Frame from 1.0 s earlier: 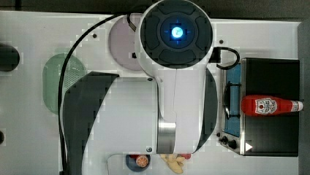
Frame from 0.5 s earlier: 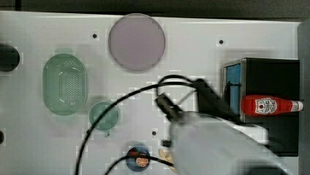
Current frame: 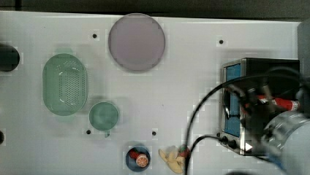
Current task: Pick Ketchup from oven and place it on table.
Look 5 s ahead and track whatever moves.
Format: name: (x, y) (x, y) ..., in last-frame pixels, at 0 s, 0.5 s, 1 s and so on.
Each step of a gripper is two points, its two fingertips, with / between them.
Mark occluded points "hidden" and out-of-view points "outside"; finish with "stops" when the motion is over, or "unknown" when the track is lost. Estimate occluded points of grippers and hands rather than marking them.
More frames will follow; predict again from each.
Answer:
red ketchup bottle: (270, 105) (270, 105) (270, 105) (270, 105) (270, 105) (274, 104) (273, 100) hidden hidden hidden hidden
gripper: (251, 124)/(237, 90) (270, 129)/(264, 99) (287, 120)/(285, 92) (274, 117)/(274, 93) (264, 119)/(264, 97) (269, 113)/(269, 95) (274, 111)/(270, 92) (240, 79)/(229, 56) (170, 74)/(155, 59) (166, 98)/(155, 85) (173, 104)/(163, 93)

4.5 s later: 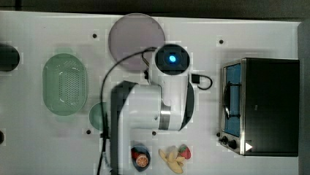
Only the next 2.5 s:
gripper: (166, 97)/(154, 84) (173, 104)/(163, 92) (168, 106)/(154, 91) (171, 87)/(155, 70) (170, 67)/(145, 41) (181, 85)/(153, 56)

